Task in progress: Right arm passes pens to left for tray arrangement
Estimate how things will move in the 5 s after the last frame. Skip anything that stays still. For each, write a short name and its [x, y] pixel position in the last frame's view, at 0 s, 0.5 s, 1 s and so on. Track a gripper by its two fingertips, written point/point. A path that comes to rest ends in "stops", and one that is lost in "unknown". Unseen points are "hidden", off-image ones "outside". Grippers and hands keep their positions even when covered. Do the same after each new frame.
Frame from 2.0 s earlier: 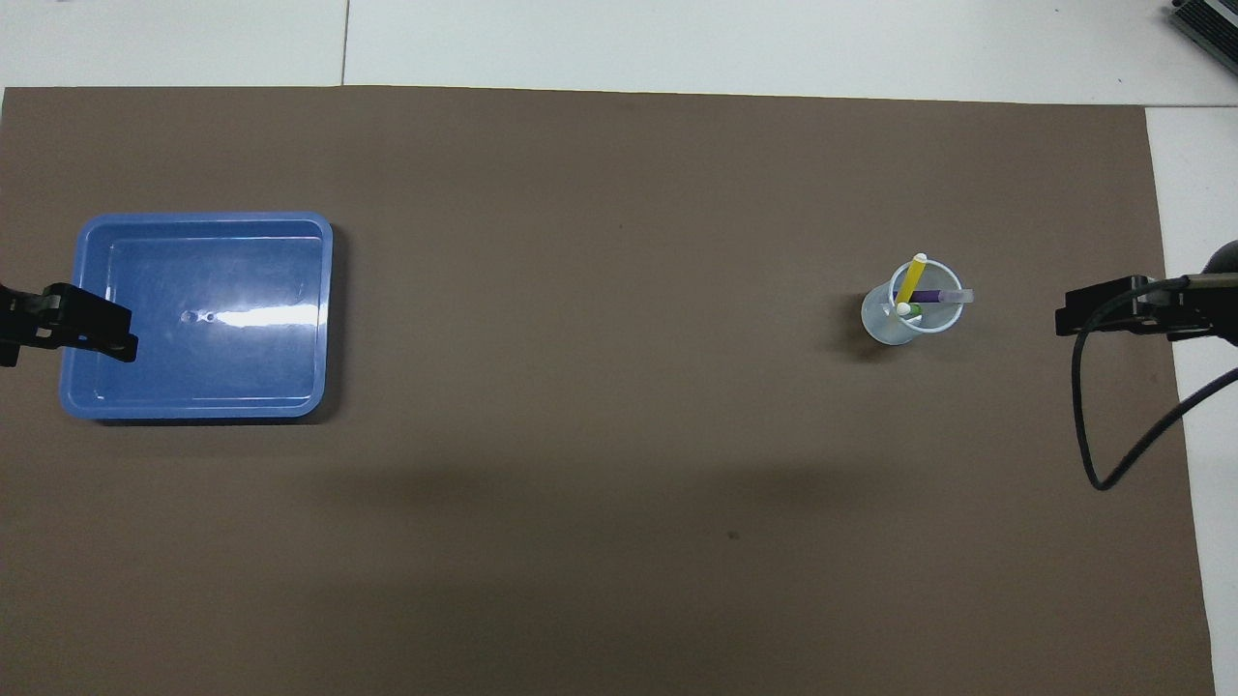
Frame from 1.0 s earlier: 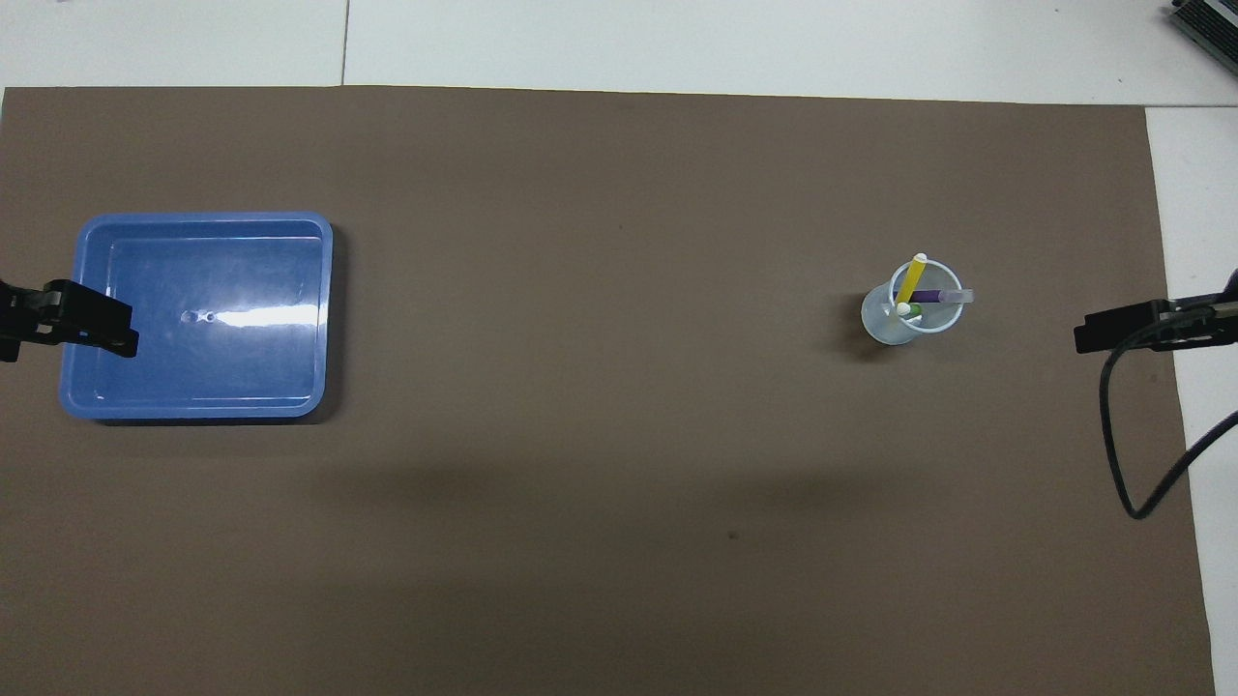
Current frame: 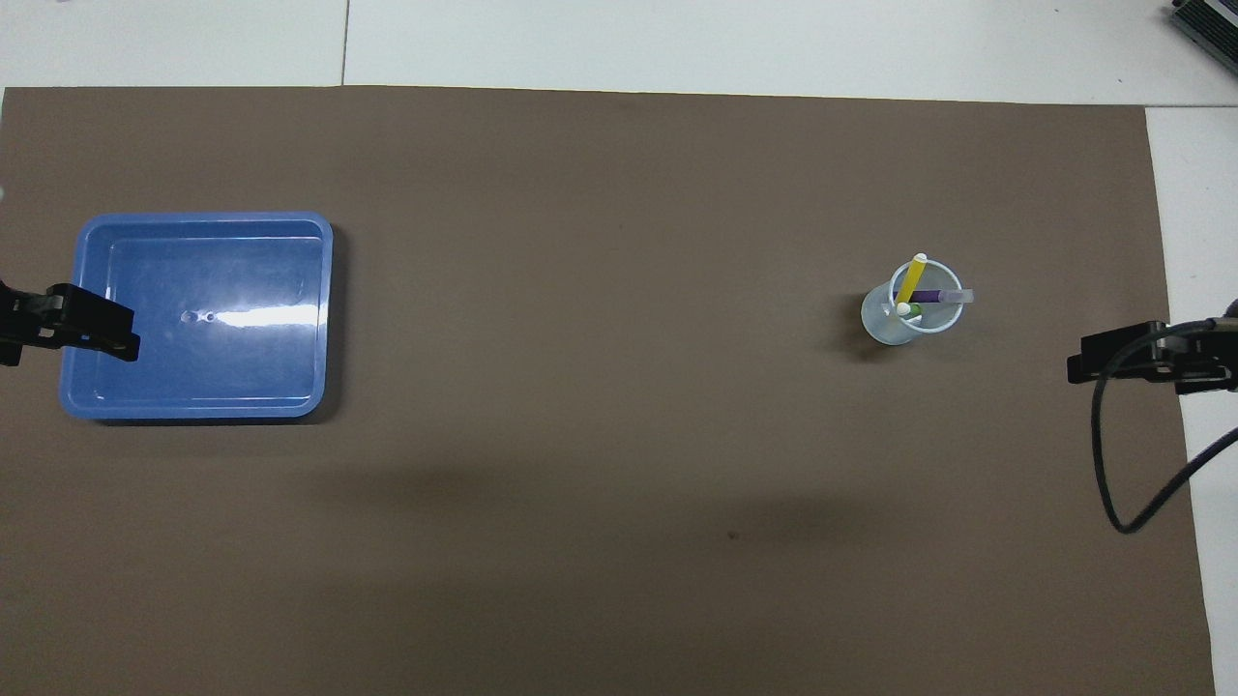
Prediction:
robot's left gripper: [126, 348]/[15, 353] [138, 326]/[31, 332] [149, 319]/[45, 324] [157, 331]/[58, 338] [144, 309]/[43, 317] [135, 293]/[37, 295] [134, 284]/[35, 284] [135, 285]/[37, 285] [131, 290]/[31, 297] [142, 305]/[45, 327] [157, 315]/[67, 349]
robot's right gripper: [1176, 381]/[1074, 371] [1125, 353]/[1024, 353] [1122, 322]/[1028, 332] [1085, 317]/[1000, 326] [1055, 304]/[985, 317] [1019, 287]/[961, 298] [990, 280]/[950, 290] [980, 280]/[944, 289] [981, 280]/[950, 286] [980, 287]/[953, 291] [970, 296]/[947, 299]

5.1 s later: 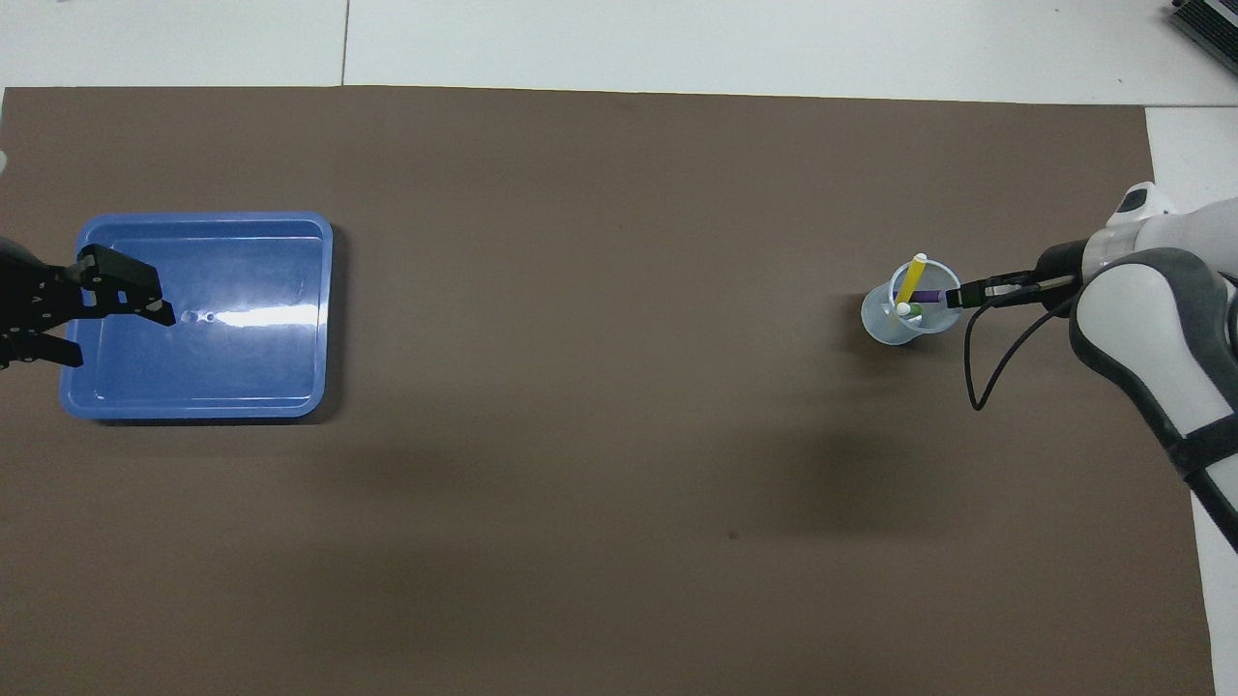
purple pen: [932, 296] [935, 291] [938, 285] [945, 270] [884, 272] [746, 279] [621, 284] [540, 318] [489, 339] stops
robot's left gripper: [163, 315]/[75, 353] [196, 314]/[121, 373] [200, 313]/[126, 377] [204, 317]/[132, 383] [248, 303]/[200, 392] [292, 274]/[265, 374] [360, 248]/[353, 343] [419, 213]/[422, 313] [450, 256]/[442, 350] [439, 282]/[424, 371] [458, 294]/[443, 376]
robot's right gripper: [969, 297]/[946, 300] [962, 294]/[951, 295] [965, 286]/[955, 288] [982, 268]/[971, 269] [925, 273]/[911, 271] [760, 290]/[746, 282] [639, 288]/[626, 277] [556, 337]/[542, 326] [507, 360]/[493, 350] stops

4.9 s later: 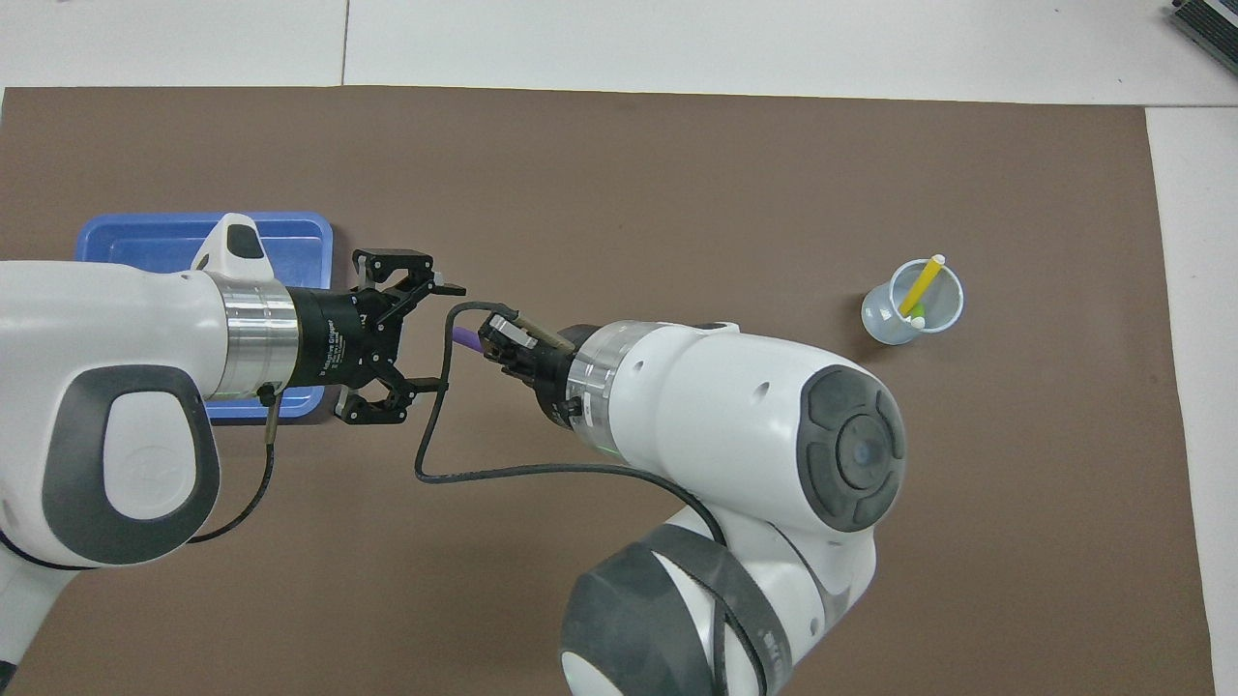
purple pen: [484, 346] [483, 346] [482, 346] [478, 350] [471, 356] [417, 349] [340, 340] [291, 349] [284, 352] [251, 350] [221, 323]
robot's left gripper: [454, 291]/[440, 376] [475, 297]/[461, 375] [482, 300]/[469, 378] [487, 314]/[477, 374] [487, 340]/[484, 358] [440, 340]/[437, 358] [351, 326]/[350, 344] [294, 337]/[290, 354] [293, 338]/[290, 355] [263, 339]/[260, 357] [217, 309]/[220, 326]
robot's right gripper: [507, 361]/[494, 350] [507, 362]/[493, 351] [506, 363]/[493, 353] [508, 364]/[494, 353] [502, 372]/[489, 362] [535, 380]/[484, 338] [624, 363]/[552, 314] [842, 313]/[760, 310] [935, 304]/[864, 344] [940, 326]/[885, 372] [936, 321]/[897, 358]

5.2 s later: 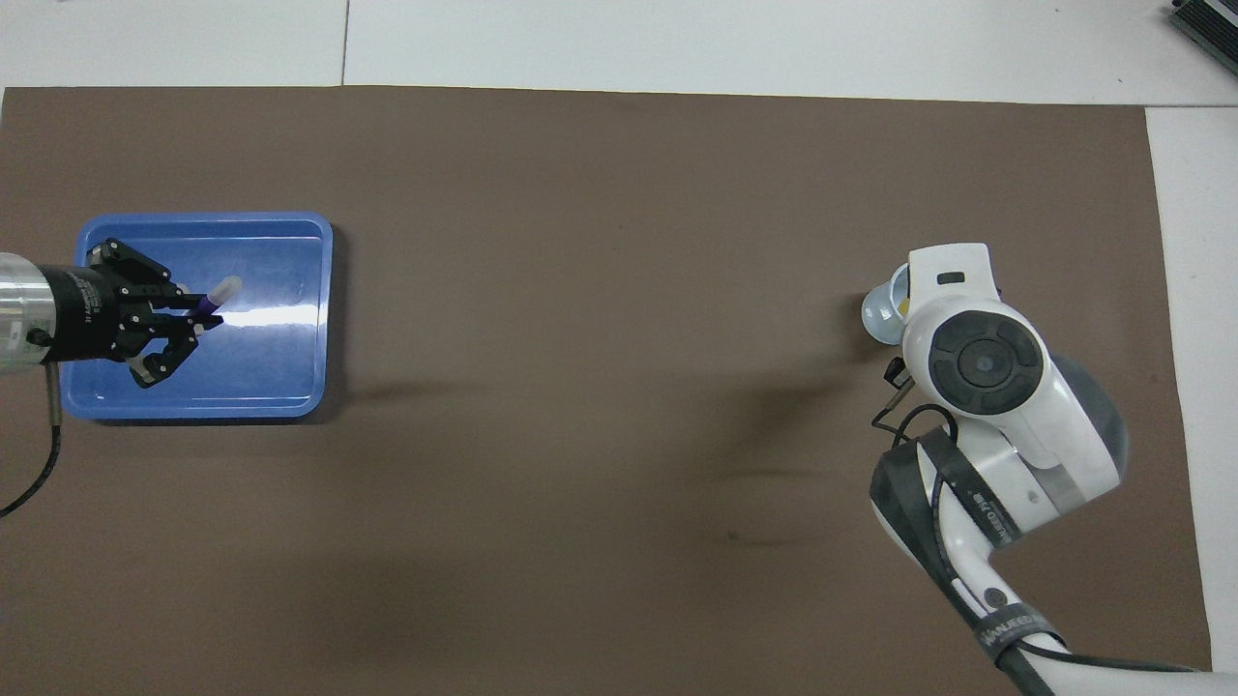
purple pen: [207, 305] [206, 283] [196, 298] [216, 315] [243, 326] [263, 332] stops
green pen: hidden hidden hidden hidden hidden hidden hidden [965, 257] [924, 254] [855, 248] [817, 223]
robot's left gripper: [207, 303]/[213, 319] [208, 286]/[220, 295] [177, 292]/[191, 295] [222, 324]/[234, 325] [244, 322]/[256, 323] [248, 334]/[270, 335] [218, 328]/[281, 332] [181, 288]/[247, 318] [189, 277]/[222, 344] [219, 265]/[194, 339] [184, 231]/[128, 290]
robot's right gripper: [945, 310]/[910, 347] [950, 311]/[921, 342] [942, 308]/[916, 337] [935, 304]/[911, 331] [930, 309]/[915, 326] [928, 311]/[918, 322] [939, 293]/[929, 305] [976, 259]/[962, 271] [984, 238]/[968, 250] [893, 249]/[876, 254] [830, 215]/[814, 214]

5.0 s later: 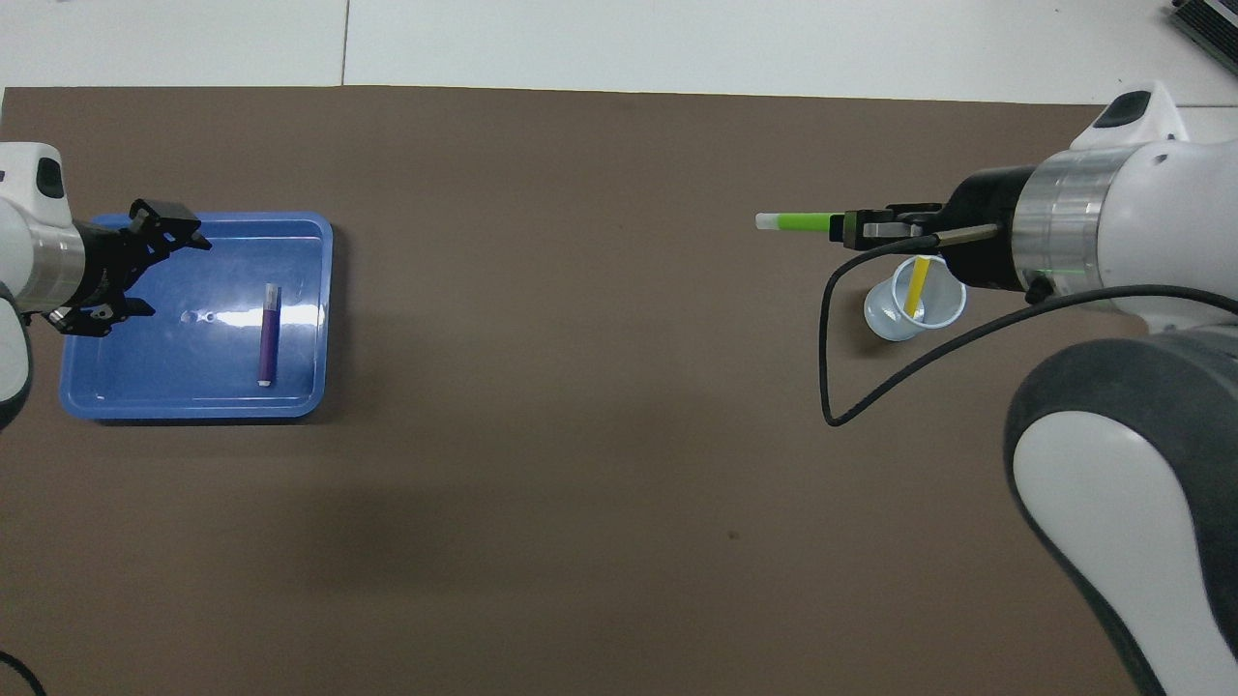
green pen: [816, 222] [712, 206] [628, 211] [522, 261] [470, 294] [440, 313] [437, 315] [429, 320] [406, 325] [346, 335] [267, 345]
robot's left gripper: [182, 229]/[126, 289] [141, 255]/[71, 316] [178, 293]/[118, 334] [274, 273]/[245, 348] [339, 242]/[343, 330] [418, 240]/[428, 324] [418, 265]/[423, 330] [428, 299]/[429, 317] [407, 305]/[404, 323] [348, 322]/[341, 336] [255, 338]/[245, 346]
robot's right gripper: [828, 214]/[811, 212] [740, 217]/[724, 211] [623, 238]/[609, 230] [536, 282]/[521, 276] [491, 314]/[476, 307] [466, 331]/[451, 325] [465, 332]/[450, 325] [469, 326]/[454, 319] [469, 338]/[439, 324] [538, 336]/[463, 298] [738, 280]/[667, 262]

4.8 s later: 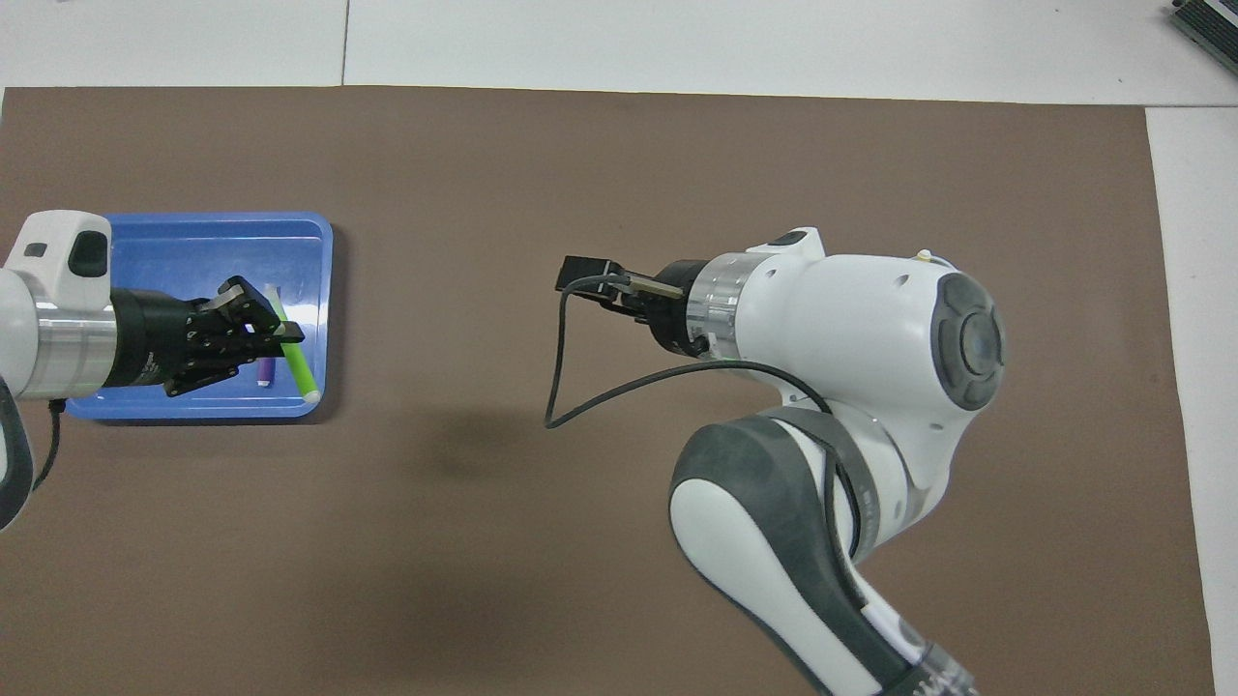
green pen: [292, 344] [233, 346] [173, 332] [163, 313] [214, 312] stops
yellow pen: [917, 284] [917, 284] [917, 284] [917, 284] [917, 284] [917, 284] [917, 284] [917, 284] [919, 283] [918, 273] [894, 255]
robot's left gripper: [297, 331]/[288, 342] [233, 341]/[222, 347] [174, 316]/[160, 318] [165, 299]/[152, 300] [231, 307]/[219, 307] [210, 298]/[198, 299] [224, 299]/[184, 302] [225, 289]/[159, 294] [213, 275]/[146, 280] [191, 261]/[121, 267] [176, 251]/[105, 257]
robot's right gripper: [635, 311]/[563, 281] [860, 253]/[793, 255] [939, 240]/[880, 259] [953, 244]/[907, 262] [945, 248]/[906, 263] [940, 251]/[907, 264] [936, 248]/[909, 259] [931, 253]/[906, 263] [923, 256]/[910, 260] [936, 239]/[922, 244] [950, 202]/[934, 209]

